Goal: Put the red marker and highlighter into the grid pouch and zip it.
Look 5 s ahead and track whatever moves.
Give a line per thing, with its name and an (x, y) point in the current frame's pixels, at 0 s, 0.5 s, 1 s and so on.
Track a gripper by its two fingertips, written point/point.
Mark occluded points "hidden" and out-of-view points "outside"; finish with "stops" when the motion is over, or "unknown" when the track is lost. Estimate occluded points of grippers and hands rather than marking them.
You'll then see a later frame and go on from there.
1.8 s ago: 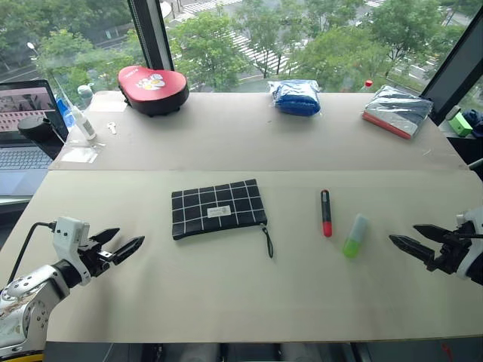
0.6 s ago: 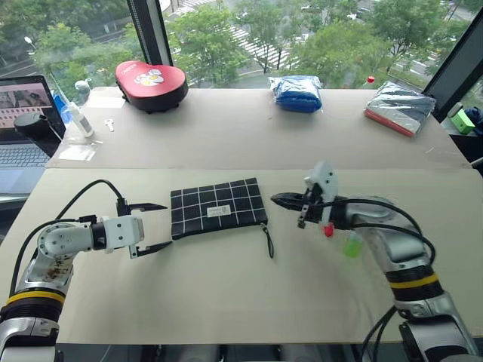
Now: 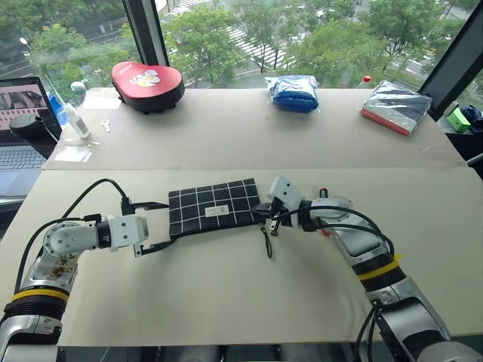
left gripper: (170, 206)/(175, 241) (173, 207)/(177, 241) (181, 204)/(183, 236) (183, 200)/(183, 231) (183, 201)/(185, 232) (178, 212)/(181, 247) (167, 207)/(172, 244) (161, 201)/(168, 238) (167, 203)/(173, 240) (177, 205)/(180, 242) (184, 214)/(184, 251)
right gripper: (251, 210)/(253, 208) (250, 213)/(252, 212) (249, 216)/(251, 214) (249, 216)/(251, 215) (250, 209)/(252, 207) (244, 219)/(247, 217) (241, 228)/(244, 226) (256, 218)/(258, 216) (263, 205)/(265, 203) (257, 199)/(259, 197) (256, 199)/(259, 197)

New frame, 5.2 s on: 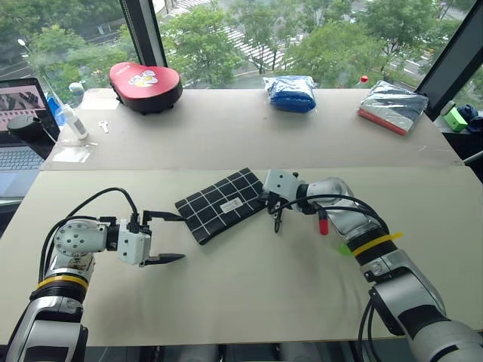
black grid zipper pouch: (225, 205) (226, 205) (227, 205) (227, 204) (226, 199) (229, 200) (234, 198) (233, 191) (235, 189) (238, 190) (241, 189)
left gripper: (188, 219)/(186, 256) (205, 210)/(201, 243) (212, 204)/(209, 235) (223, 207)/(222, 233) (225, 219)/(224, 222) (228, 220)/(226, 223) (230, 217)/(228, 219) (230, 201)/(228, 204) (231, 200)/(230, 203) (234, 202)/(232, 204) (235, 198)/(234, 201)
right gripper: (257, 199)/(260, 197) (258, 200)/(260, 198) (258, 200)/(260, 198) (258, 201)/(260, 198) (259, 200)/(261, 198) (260, 193)/(266, 188) (264, 179)/(281, 165) (274, 194)/(294, 182) (276, 194)/(288, 190) (261, 204)/(264, 202) (231, 211)/(233, 209)

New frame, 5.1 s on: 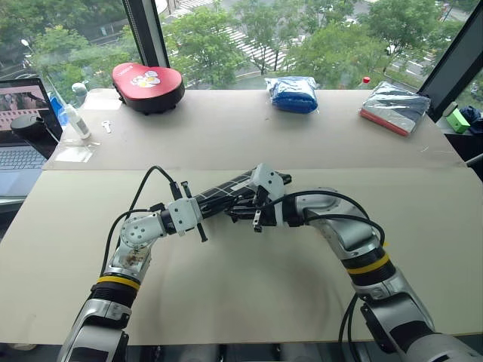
black grid zipper pouch: (241, 189) (243, 189) (257, 194) (266, 197) (265, 196) (262, 196) stops
green highlighter: hidden (355, 236) (355, 236) (356, 236) (357, 237) (358, 239) (357, 239) (356, 238) (357, 238) (358, 237) (355, 218)
left gripper: (235, 198)/(234, 201) (237, 201)/(235, 204) (249, 205)/(248, 208) (256, 206)/(254, 209) (253, 202)/(252, 205) (250, 198)/(249, 201) (249, 195)/(248, 198) stops
right gripper: (225, 212)/(227, 210) (273, 225)/(279, 207) (329, 226)/(345, 210) (353, 229)/(374, 217) (348, 232)/(367, 222) (349, 238)/(363, 230) (359, 244)/(372, 233) (359, 210)/(385, 202) (345, 232)/(367, 222) (343, 241)/(362, 237) (349, 225)/(360, 222)

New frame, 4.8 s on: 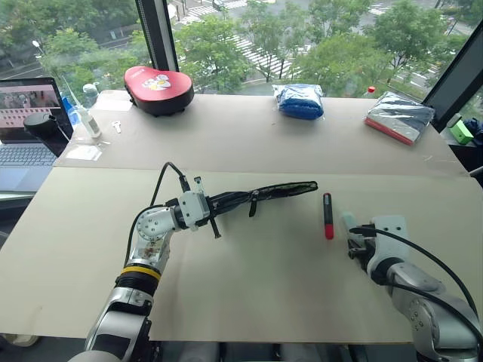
green highlighter: (354, 234) (356, 195) (323, 202) (315, 208) (313, 205) (294, 204) hidden hidden hidden hidden hidden
left gripper: (248, 194)/(248, 197) (248, 191)/(247, 194) (240, 207)/(239, 210) (241, 207)/(239, 210) (245, 210)/(243, 213) (245, 211)/(244, 214) stops
right gripper: (349, 241)/(358, 238) (349, 201)/(361, 198) (322, 212)/(331, 197) (315, 218)/(321, 202) (313, 214)/(318, 199) (284, 211)/(286, 196) (274, 212)/(278, 185) (291, 201)/(303, 175) (325, 202)/(344, 191) (323, 213)/(340, 199) (326, 215)/(334, 208)

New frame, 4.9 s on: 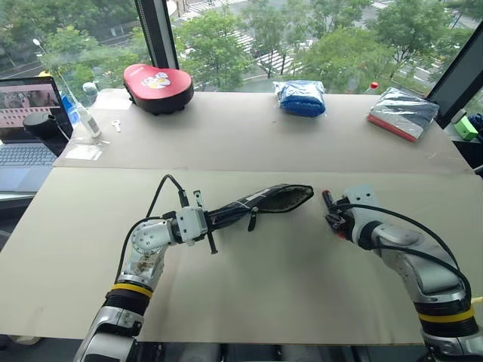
black grid zipper pouch: (261, 202) (262, 202) (263, 202) (265, 205) (266, 205) (265, 202) (266, 204) (267, 205) (267, 204) (270, 208) (271, 208)
red and black marker: (334, 214) (332, 204) (326, 198) hidden hidden (269, 198) (268, 199) hidden (269, 199) hidden hidden
left gripper: (248, 210)/(247, 213) (250, 209)/(248, 212) (251, 208)/(249, 211) (252, 210)/(250, 213) (253, 211)/(251, 214) (252, 210)/(251, 213) (253, 210)/(252, 213) (254, 210)/(253, 213) (254, 210)/(253, 213) (257, 213)/(255, 216) (258, 213)/(255, 217)
right gripper: (326, 216)/(334, 210) (326, 208)/(332, 200) (324, 204)/(327, 195) (291, 209)/(293, 200) (264, 213)/(268, 200) (283, 225)/(290, 202) (289, 239)/(297, 224) (255, 229)/(264, 217) (251, 224)/(256, 218) (301, 222)/(303, 220) (318, 225)/(325, 216)

